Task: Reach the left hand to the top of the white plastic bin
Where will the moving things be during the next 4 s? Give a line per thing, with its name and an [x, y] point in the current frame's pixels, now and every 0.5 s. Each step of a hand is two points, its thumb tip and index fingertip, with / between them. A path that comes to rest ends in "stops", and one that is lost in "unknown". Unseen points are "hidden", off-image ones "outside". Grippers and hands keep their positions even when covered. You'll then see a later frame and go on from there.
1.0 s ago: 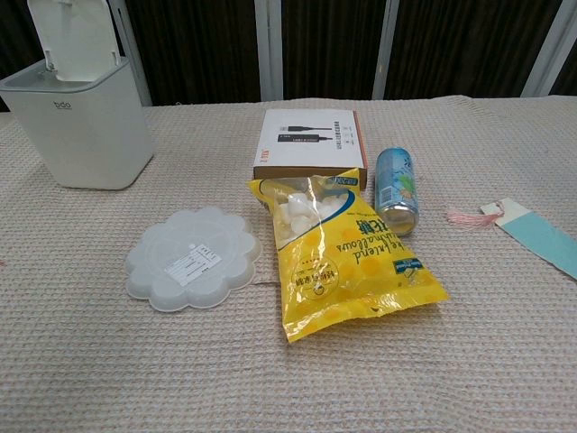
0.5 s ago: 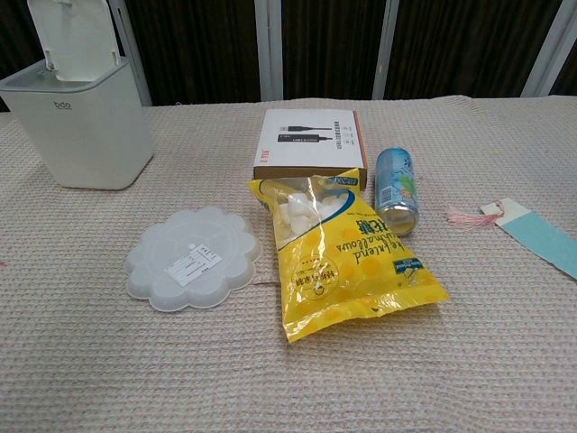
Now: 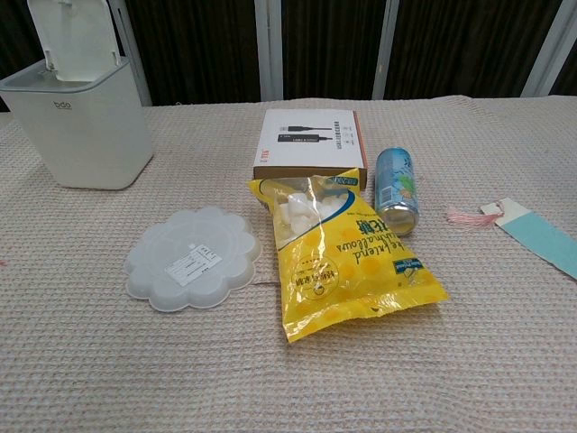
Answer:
white plastic bin lid: [77, 34] [77, 34] [77, 34] [76, 34] [70, 34] [61, 41] [60, 57] [67, 68] [69, 73]
left robot hand: outside outside outside [46, 5]/[66, 0] [50, 10]/[66, 0] [34, 6]/[50, 0] outside [14, 87]/[51, 82] [20, 80]/[57, 72]

